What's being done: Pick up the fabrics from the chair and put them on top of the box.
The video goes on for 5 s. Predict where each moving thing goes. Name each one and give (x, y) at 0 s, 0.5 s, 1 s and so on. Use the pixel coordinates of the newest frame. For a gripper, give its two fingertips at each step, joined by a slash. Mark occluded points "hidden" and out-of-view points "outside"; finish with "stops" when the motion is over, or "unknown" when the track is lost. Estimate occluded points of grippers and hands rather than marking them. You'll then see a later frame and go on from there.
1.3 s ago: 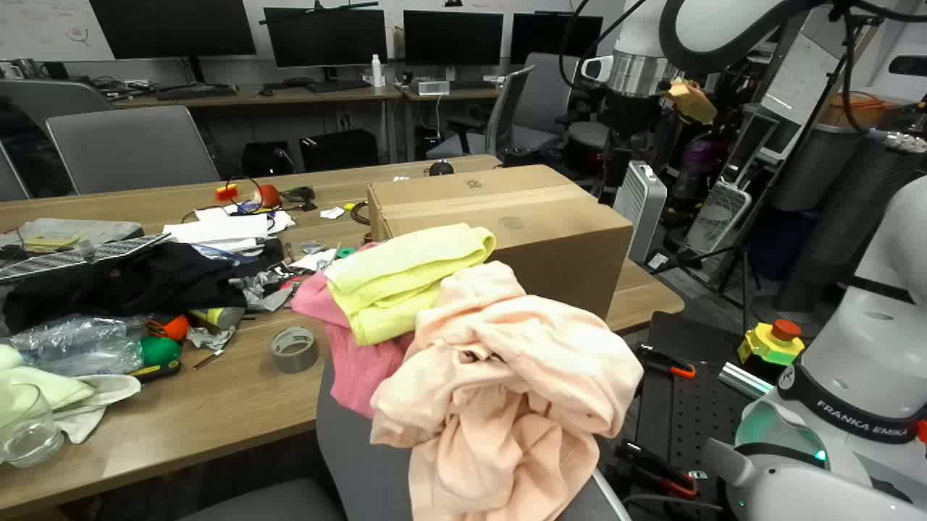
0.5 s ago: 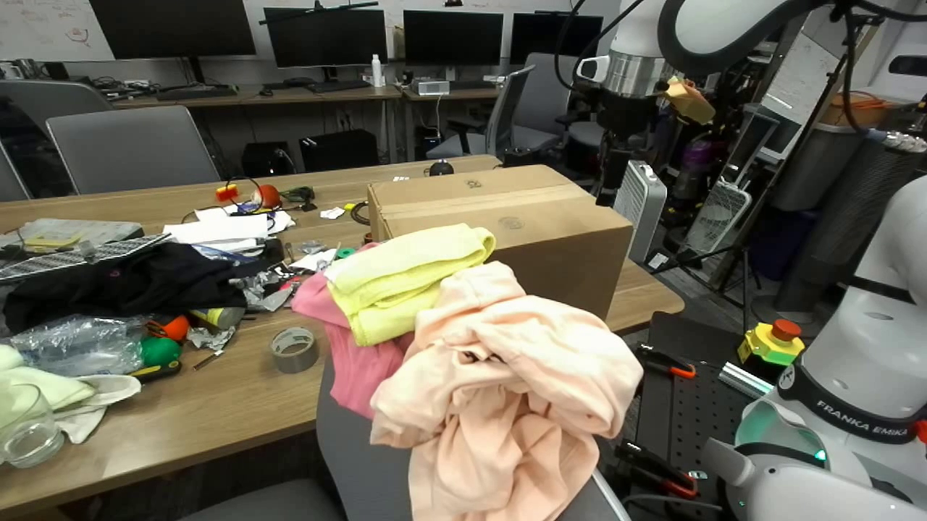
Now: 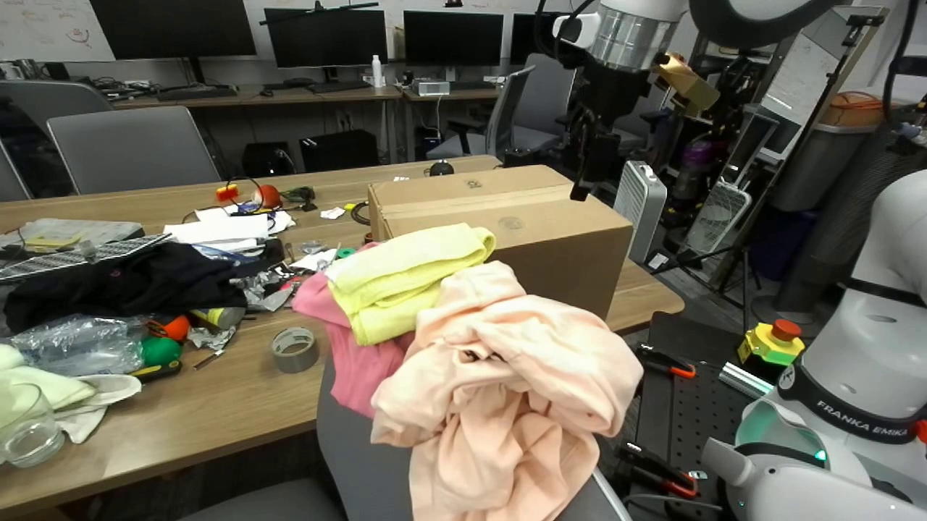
peach cloth: (503, 394) (503, 394) (503, 394) (503, 394) (502, 394) (498, 395) (491, 397) (490, 398) (488, 397) (485, 395) (479, 363)
gripper: (568, 167)/(577, 197) (558, 182)/(579, 210) (559, 203)/(595, 234) (566, 263)/(618, 307) (575, 304)/(646, 356) (543, 332)/(613, 402) (511, 348)/(566, 434) (509, 355)/(544, 415) (514, 364)/(523, 380) (510, 352)/(519, 366) (511, 301)/(521, 317)

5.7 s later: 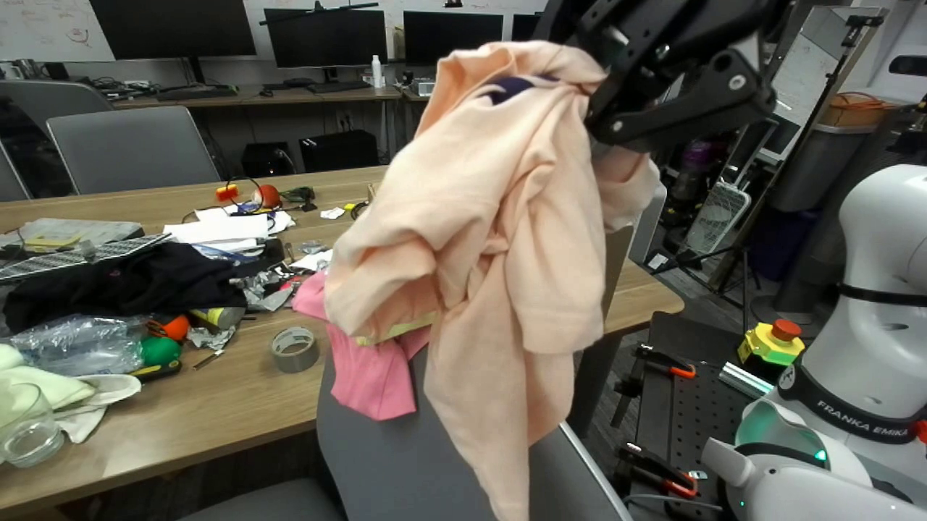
peach cloth: (490, 242) (492, 117) (525, 72) (546, 83) (540, 80) (536, 101) (527, 190) stops
gripper: (531, 152)/(542, 169) (524, 45)/(529, 57) (554, 18)/(554, 26) (568, 52)/(566, 58) (560, 44)/(557, 50) (560, 37)/(553, 48) (567, 33)/(551, 59) (546, 76)/(540, 113) (508, 126)/(513, 169) (486, 164)/(495, 199) (464, 213)/(474, 256)

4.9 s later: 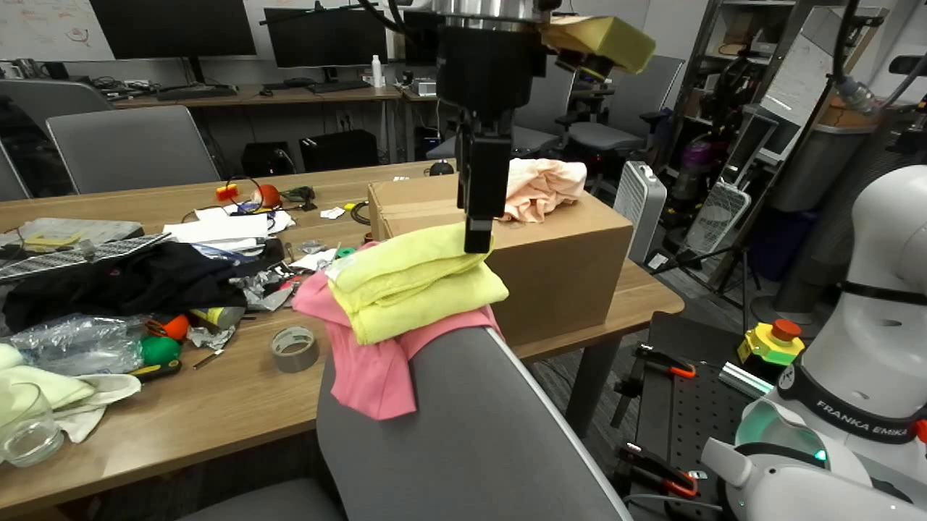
folded yellow towel: (414, 282) (414, 282) (414, 282) (413, 278) (410, 271) (406, 267) (399, 264) (416, 240) (436, 213) (454, 179) (486, 139)
gripper: (467, 207)/(477, 249) (451, 236)/(460, 284) (440, 237)/(446, 292) (431, 231)/(434, 293) (427, 239)/(430, 279) (426, 254)/(426, 261) (419, 252)/(419, 258) (422, 233)/(421, 239) (452, 205)/(451, 210) (468, 172)/(466, 177) (499, 135)/(496, 138)

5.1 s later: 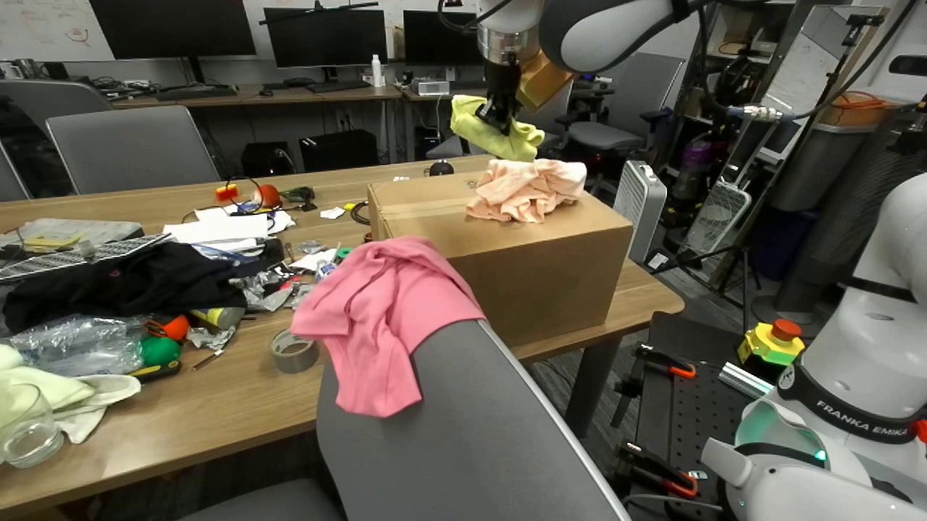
folded yellow towel: (495, 129) (510, 125) (507, 166) stops
gripper: (507, 127)/(504, 130) (526, 111)/(522, 113) (538, 101)/(514, 115) (524, 116)/(491, 143) (495, 155)/(470, 191) (485, 188)/(482, 228) (495, 232)/(515, 276) (470, 230)/(487, 281) (445, 221)/(452, 272) (424, 225)/(426, 277) (415, 230)/(413, 286)

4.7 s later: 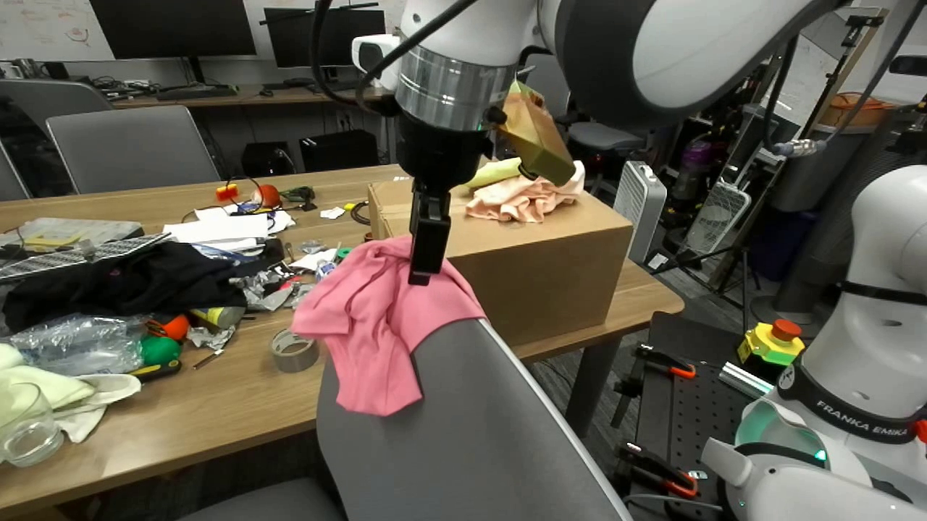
pink cloth: (384, 316) (384, 315) (380, 314) (375, 314) (372, 282) (369, 233) (394, 188) (433, 146) (472, 103) (489, 130) (505, 157)
gripper: (418, 227)/(418, 281) (414, 231)/(411, 289) (409, 235)/(405, 283) (404, 253)/(403, 267) (402, 254)/(401, 258) (386, 185)/(385, 188) (400, 107)/(399, 110) (432, 77)/(430, 80) (494, 48)/(492, 50) (529, 49)/(527, 51) (544, 46)/(522, 61)

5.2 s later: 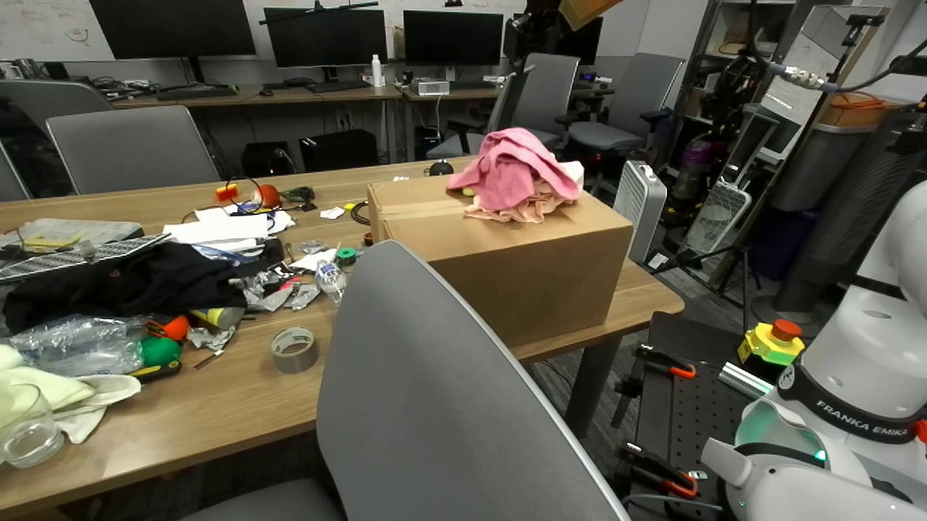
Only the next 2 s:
gripper: (548, 49)/(519, 69) (551, 103)/(530, 132) (595, 132)/(585, 165) (622, 113)/(610, 143) (640, 103)/(635, 130)

